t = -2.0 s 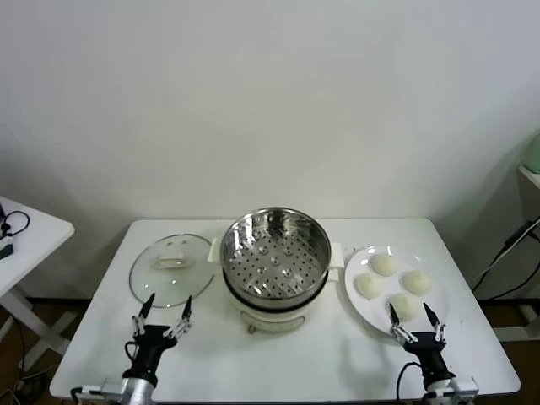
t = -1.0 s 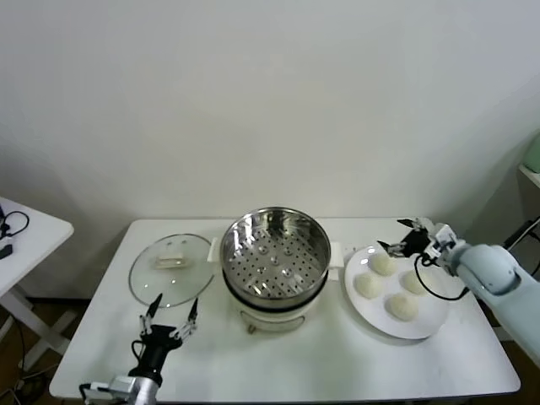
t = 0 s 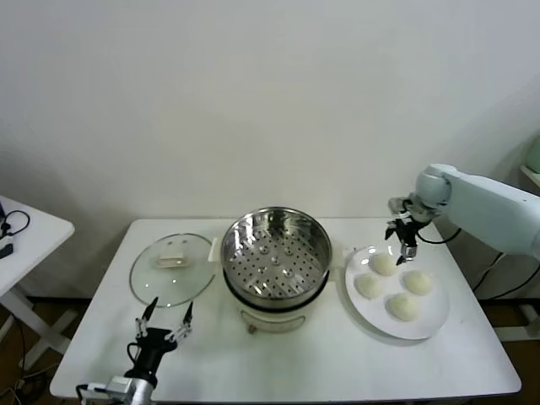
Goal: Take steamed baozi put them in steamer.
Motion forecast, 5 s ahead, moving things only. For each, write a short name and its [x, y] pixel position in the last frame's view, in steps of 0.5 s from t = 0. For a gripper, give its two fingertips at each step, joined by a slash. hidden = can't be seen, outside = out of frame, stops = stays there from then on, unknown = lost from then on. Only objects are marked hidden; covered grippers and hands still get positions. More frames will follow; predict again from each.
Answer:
white steamed baozi: [384, 264] [383, 264] [381, 263] [381, 262] [341, 233] [301, 204] [279, 216] [276, 233] [276, 236] stops
robot's right gripper: [387, 242]/[397, 268] [385, 250]/[394, 275] [382, 253]/[388, 273] [381, 249]/[387, 266] [357, 202]/[368, 218] [285, 192]/[304, 205] [266, 217]/[286, 224] [267, 233]/[286, 238] [264, 223]/[293, 232] [333, 210]/[356, 234] [365, 255]/[375, 284]

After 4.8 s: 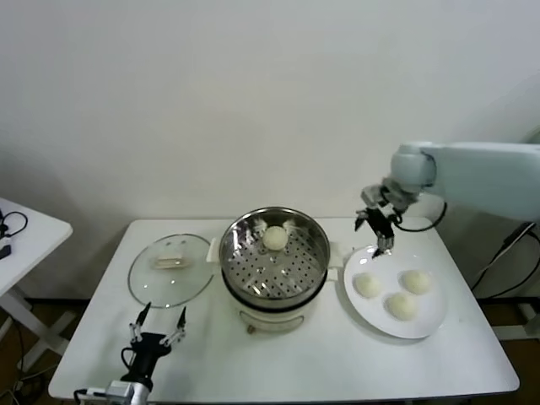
white steamed baozi: [369, 285] [368, 285] [368, 285] [371, 270] [338, 232] [293, 227] [259, 249] [251, 257] stops
robot's left gripper: [148, 305]/[182, 309] [146, 309]/[179, 312] [145, 310]/[179, 313] [145, 308]/[179, 311] [147, 305]/[181, 309] [144, 306]/[178, 310] [145, 306]/[179, 310] [144, 307]/[178, 311] [146, 308]/[180, 312] [147, 312]/[181, 316] [146, 316]/[180, 320]
robot's right gripper: [360, 240]/[374, 269] [369, 267]/[375, 295] [369, 275]/[372, 297] [373, 268]/[375, 281] [342, 215]/[345, 230] [263, 222]/[265, 238] [253, 246]/[255, 261] [249, 242]/[253, 268] [305, 226]/[314, 256] [390, 262]/[401, 295] [401, 282]/[409, 314]

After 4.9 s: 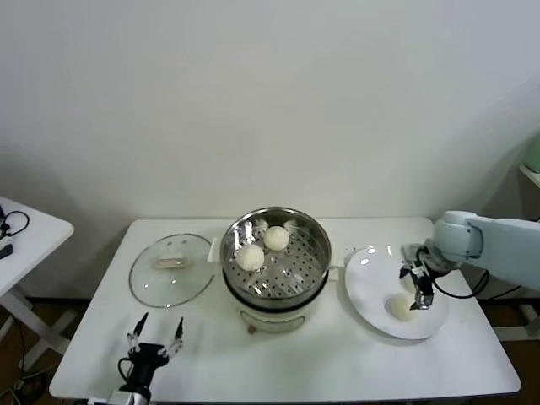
white steamed baozi: [403, 306] [401, 293] [398, 280] [367, 247] [307, 231] [279, 272] [274, 282] stops
robot's right gripper: [401, 281]/[410, 312] [402, 289]/[409, 320] [397, 293]/[402, 314] [370, 222]/[380, 243] [283, 226]/[305, 242] [267, 272]/[291, 278] [260, 283]/[285, 286] [285, 242]/[318, 254] [394, 231]/[416, 259] [426, 260]/[437, 289] [426, 266]/[434, 295]

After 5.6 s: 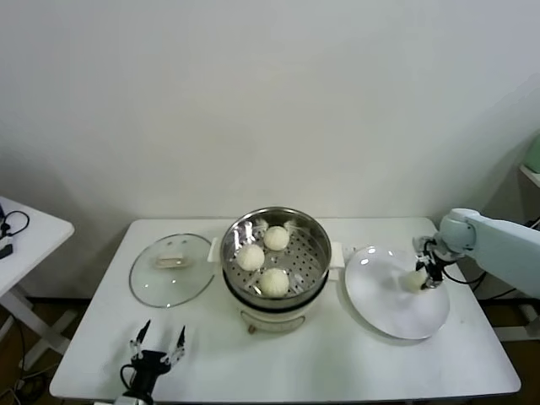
white steamed baozi: [414, 280] [381, 242] [336, 223] [300, 238] [298, 253] [296, 257] stops
robot's left gripper: [148, 323]/[182, 327] [148, 320]/[181, 325] [150, 318]/[184, 323] [144, 316]/[178, 320] [145, 315]/[178, 320] [145, 314]/[178, 318] [148, 308]/[182, 312] [151, 308]/[184, 312] stops
robot's right gripper: [416, 272]/[421, 292] [398, 245]/[402, 261] [328, 207]/[332, 225] [302, 233]/[306, 252] [298, 246]/[303, 265] [297, 236]/[303, 266] [316, 209]/[311, 240] [379, 220]/[361, 247] [427, 214]/[399, 234] [415, 218]/[384, 227] [446, 260]/[413, 261]

